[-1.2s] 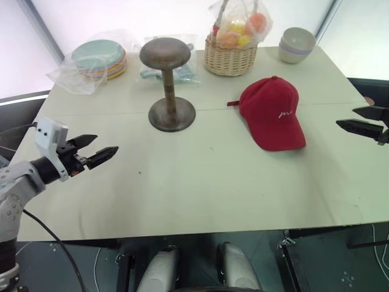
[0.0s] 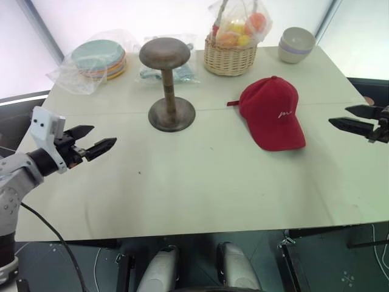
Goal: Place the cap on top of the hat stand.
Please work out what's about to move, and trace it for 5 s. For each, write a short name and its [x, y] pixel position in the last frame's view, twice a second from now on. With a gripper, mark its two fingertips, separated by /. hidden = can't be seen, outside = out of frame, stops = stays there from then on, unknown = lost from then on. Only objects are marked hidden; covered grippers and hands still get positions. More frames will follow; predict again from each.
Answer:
red baseball cap: [271, 113] [270, 112] [268, 112] [265, 111] [263, 111] [257, 105] [258, 103] hidden hidden hidden [151, 70]
left gripper: [94, 127]/[117, 139] [108, 114]/[123, 133] [119, 107]/[128, 131] [120, 112]/[131, 135] [121, 118]/[133, 139] [119, 118]/[132, 139] [106, 109]/[122, 129] [81, 93]/[100, 113] [79, 94]/[99, 113] stops
right gripper: [345, 108]/[328, 120] [337, 103]/[321, 120] [321, 105]/[307, 124] [295, 117]/[287, 133] [269, 130]/[267, 142] [255, 130]/[256, 137] [254, 131]/[255, 134] outside outside outside [132, 100]/[135, 104]

